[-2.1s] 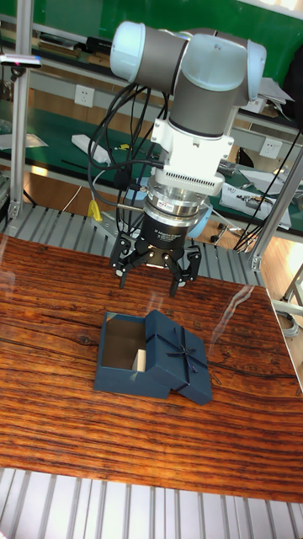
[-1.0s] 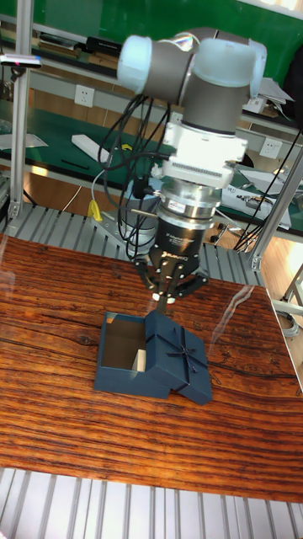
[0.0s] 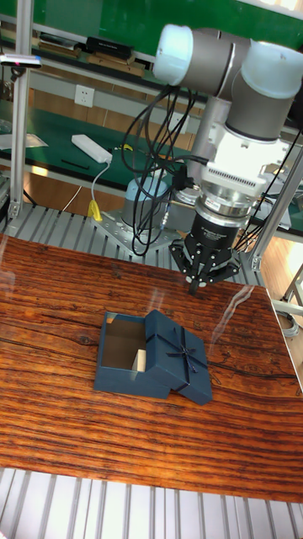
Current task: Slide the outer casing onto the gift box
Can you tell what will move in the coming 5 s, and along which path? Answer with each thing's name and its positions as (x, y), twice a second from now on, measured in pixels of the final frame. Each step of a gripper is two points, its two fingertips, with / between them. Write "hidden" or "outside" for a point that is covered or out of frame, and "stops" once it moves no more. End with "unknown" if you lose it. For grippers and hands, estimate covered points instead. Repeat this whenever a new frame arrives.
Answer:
black two-finger gripper: (191, 293)/(194, 294) (189, 295)/(193, 296) (188, 297)/(191, 298) (186, 299)/(189, 300) (200, 299)/(204, 300) (215, 306)/(219, 308) (226, 317)/(230, 318) (227, 320)/(231, 321) (229, 322)/(233, 324) (227, 335)/(231, 337) (225, 351)/(228, 353)

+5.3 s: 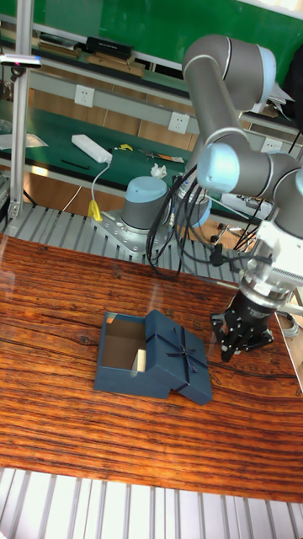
blue gift box lid with ribbon bow: (177, 358) (177, 358) (177, 358) (177, 357) (176, 357) (176, 356) (173, 354) (169, 352) (165, 350) (156, 349) (147, 348)
blue gift box base: (134, 356) (134, 356) (134, 356) (134, 356) (134, 356) (134, 356) (134, 356) (132, 356) (130, 355) (121, 355) (113, 356)
small pale wooden block: (141, 362) (141, 362) (141, 362) (141, 362) (141, 362) (141, 362) (140, 362) (139, 362) (137, 362) (128, 363) (120, 364)
black two-finger gripper: (223, 360)/(227, 362) (220, 364)/(223, 366) (216, 369)/(219, 370) (212, 372)/(215, 373) (209, 371)/(212, 373) (206, 371)/(209, 372) (202, 368)/(205, 370) (197, 365)/(200, 367) (193, 362)/(196, 364) (186, 356)/(188, 358) (178, 349)/(181, 351)

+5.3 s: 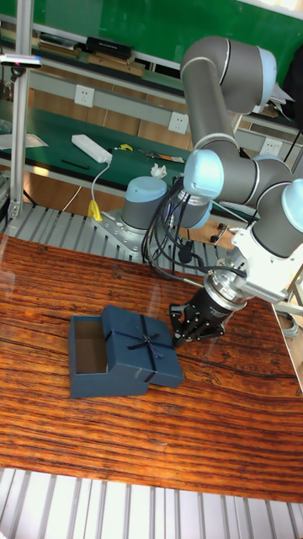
blue gift box lid with ribbon bow: (141, 347) (141, 347) (141, 347) (140, 347) (134, 347) (128, 348) (121, 348) (113, 349) (110, 349) stops
blue gift box base: (108, 356) (108, 356) (108, 356) (107, 356) (101, 357) (96, 358) (89, 359) (81, 360) (77, 361) stops
black two-finger gripper: (174, 345)/(177, 348) (175, 346)/(178, 348) (174, 350)/(178, 351) (173, 352)/(176, 354) (168, 352)/(171, 354) (163, 351)/(166, 353) (157, 350)/(160, 352) (150, 349)/(153, 351) (150, 349)/(153, 351) (150, 350)/(153, 352) (150, 352)/(152, 355)

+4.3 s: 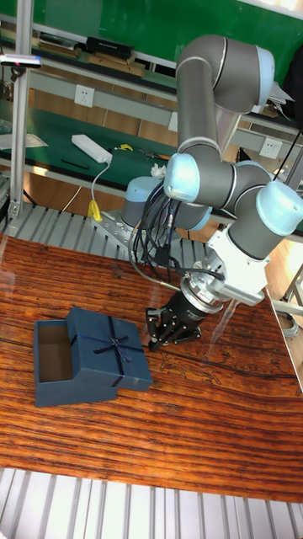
blue gift box lid with ribbon bow: (108, 350) (108, 350) (108, 350) (108, 350) (107, 350) (98, 351) (89, 351) (85, 351) stops
blue gift box base: (75, 361) (75, 361) (75, 361) (75, 361) (74, 362) (65, 363) (56, 365) (52, 366) stops
black two-finger gripper: (150, 349)/(153, 351) (150, 351)/(153, 354) (149, 354)/(152, 356) (147, 358)/(149, 360) (142, 361)/(145, 363) (135, 357)/(138, 360) (127, 354)/(130, 357) (127, 353)/(130, 356) (130, 355)/(133, 358) (130, 361)/(133, 364) (129, 369)/(132, 371)

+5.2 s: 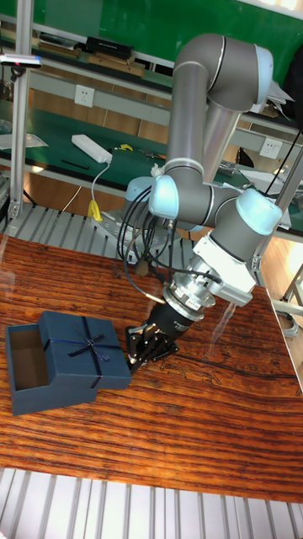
blue gift box lid with ribbon bow: (83, 351) (84, 351) (77, 352) (70, 353) (63, 353) (58, 353) (51, 353) (41, 352) stops
blue gift box base: (51, 366) (51, 366) (45, 366) (39, 366) (33, 366) (29, 366) stops
black two-finger gripper: (128, 372)/(131, 374) (126, 374)/(129, 377) (121, 377)/(124, 379) (115, 376)/(118, 378) (109, 373)/(112, 376) (104, 371)/(107, 374) (98, 367)/(100, 370) (89, 361)/(92, 364) (94, 363)/(97, 366) (98, 365)/(102, 368) (93, 367)/(96, 369)

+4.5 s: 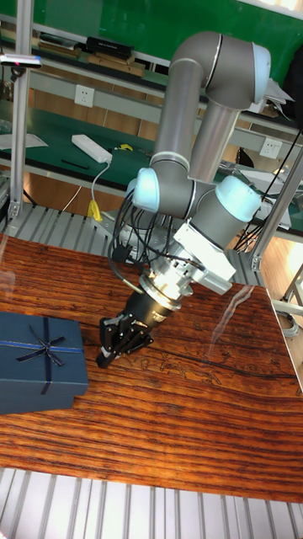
blue gift box lid with ribbon bow: (41, 354) (39, 354) (38, 354) (36, 354) (33, 353) (34, 354) (34, 354) (34, 354) (34, 354) (32, 354) (29, 354)
black two-finger gripper: (98, 365)/(102, 368) (93, 367)/(96, 369) (87, 369)/(90, 371) (84, 368)/(87, 371) (82, 368)/(85, 371) (84, 369)/(86, 372) (83, 366)/(86, 369) (82, 361)/(85, 364) (81, 356)/(83, 359) (78, 352)/(80, 355) (74, 348)/(77, 351)

